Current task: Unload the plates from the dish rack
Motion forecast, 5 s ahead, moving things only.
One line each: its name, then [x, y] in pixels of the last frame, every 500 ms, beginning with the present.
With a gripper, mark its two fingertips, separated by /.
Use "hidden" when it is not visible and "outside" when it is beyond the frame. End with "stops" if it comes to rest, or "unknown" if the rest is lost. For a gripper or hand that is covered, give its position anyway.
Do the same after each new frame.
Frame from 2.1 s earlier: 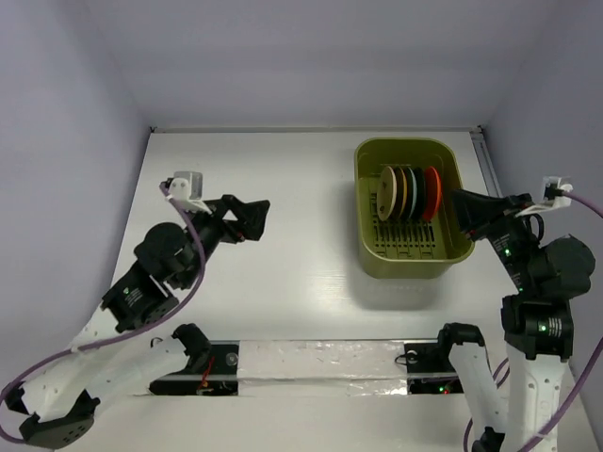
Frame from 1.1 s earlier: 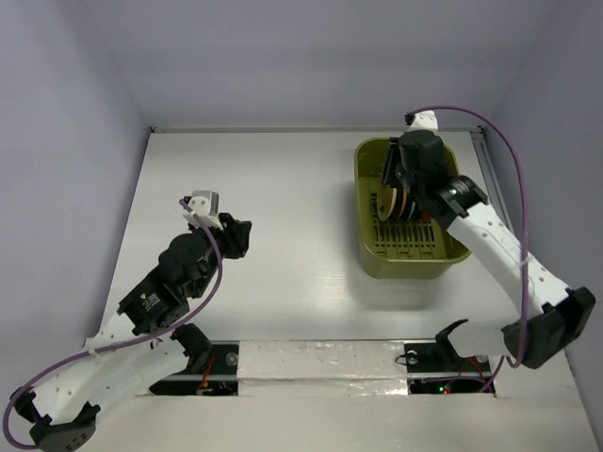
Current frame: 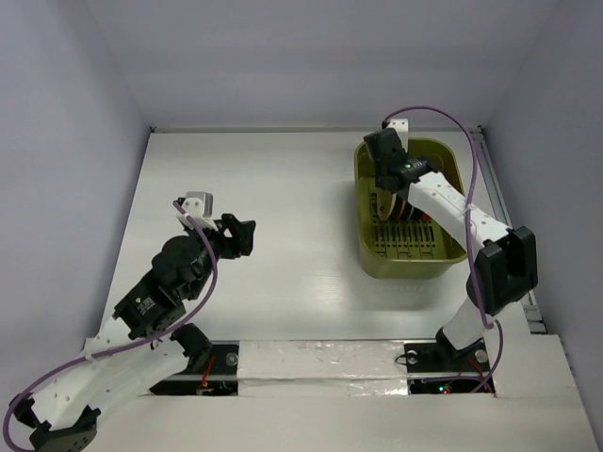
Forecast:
cream plate: [386, 193] [386, 192] [379, 174] [335, 163] [255, 219] [252, 229] [254, 233] stops
left gripper: [254, 222]/[250, 253] [253, 222]/[249, 253] [249, 221]/[244, 253] [229, 217]/[226, 254] [217, 216]/[216, 255] [222, 216]/[220, 254] stops
right gripper: [381, 188]/[393, 190] [384, 190]/[390, 191] [388, 170]/[392, 174] [357, 159]/[359, 167] [273, 205]/[276, 211] [271, 216]/[273, 223] [276, 212]/[278, 231] [308, 189]/[312, 205] [388, 190]/[402, 195] [392, 193]/[403, 195] [394, 189]/[400, 191]

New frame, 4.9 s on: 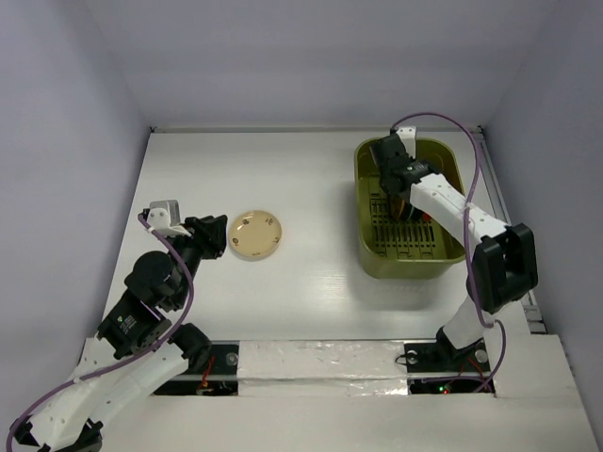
yellow patterned plate: [398, 193] [394, 177] [349, 159] [274, 194] [251, 220] [254, 229] stops
blue patterned plate: [407, 193] [407, 193] [407, 193] [407, 193] [407, 193] [407, 193] [407, 193] [407, 193] [407, 193] [380, 177] [340, 161]
left gripper: [226, 217]/[222, 254] [226, 215]/[222, 253] [227, 214]/[224, 250] [231, 213]/[230, 248] [234, 212]/[233, 248] [234, 212]/[233, 248] [232, 212]/[231, 248] [228, 214]/[225, 251] [228, 215]/[224, 252] [230, 214]/[228, 251] [234, 214]/[232, 250]
right gripper: [394, 192]/[399, 194] [396, 176]/[402, 179] [371, 158]/[374, 166] [299, 186]/[300, 192] [272, 210]/[275, 218] [276, 216]/[277, 232] [307, 199]/[308, 216] [376, 196]/[386, 202] [402, 193]/[410, 195] [390, 177]/[394, 182] [367, 161]/[368, 168]

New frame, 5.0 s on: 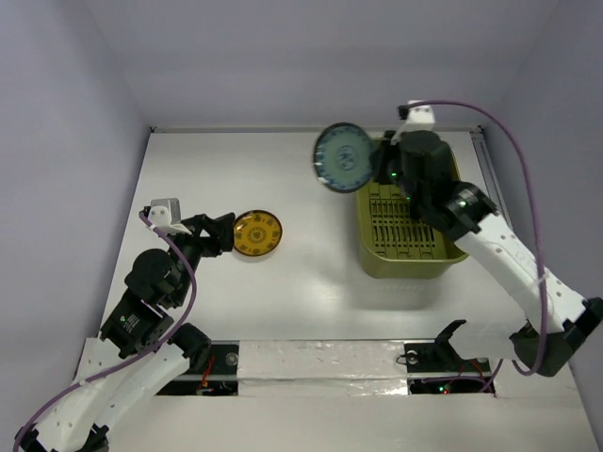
blue patterned plate: [345, 157] [261, 222] [258, 231] [256, 233] [255, 233] [255, 233] [255, 233] [255, 233] [255, 233] hidden hidden
black plate: [416, 193] [416, 193] [416, 193] [416, 193] [416, 193] [416, 193] [415, 191] [400, 168] [295, 198] [258, 224] [255, 231]
right gripper: [372, 157]/[374, 165] [282, 212]/[283, 218] [277, 215]/[274, 227] [292, 204]/[293, 218] [398, 197]/[410, 204] [411, 196]/[423, 199] [413, 190]/[418, 192] [411, 168]/[415, 173] [317, 191]/[319, 197] [281, 212]/[281, 221] [283, 205]/[285, 219]

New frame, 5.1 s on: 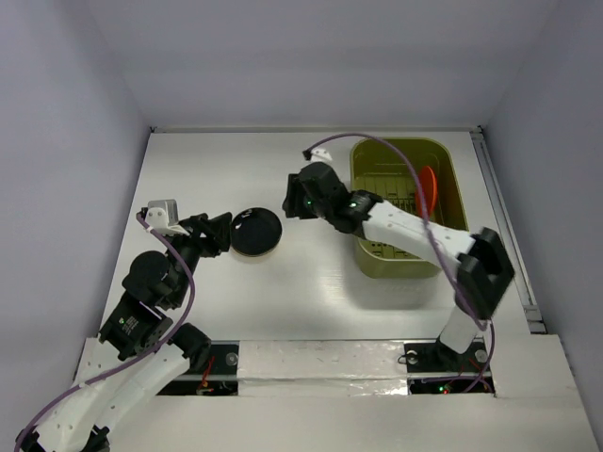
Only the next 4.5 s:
orange plate: [426, 193] [426, 193] [426, 191] [394, 179] [334, 160] [262, 222] [251, 224] [258, 227] stops
left gripper: [231, 213]/[228, 250] [228, 213]/[226, 250] [228, 213]/[225, 250] [229, 213]/[227, 251] [232, 213]/[229, 251] [233, 212]/[231, 251] [234, 212]/[231, 251] [235, 213]/[234, 251] [236, 212]/[234, 250] [243, 212]/[240, 249]
right gripper: [285, 202]/[287, 217] [385, 188]/[392, 198] [419, 193]/[429, 196] [400, 182]/[405, 186] [360, 163]/[363, 170] [284, 212]/[285, 219] [273, 215]/[272, 222] [278, 211]/[276, 224] [298, 207]/[306, 225] [387, 190]/[402, 228]

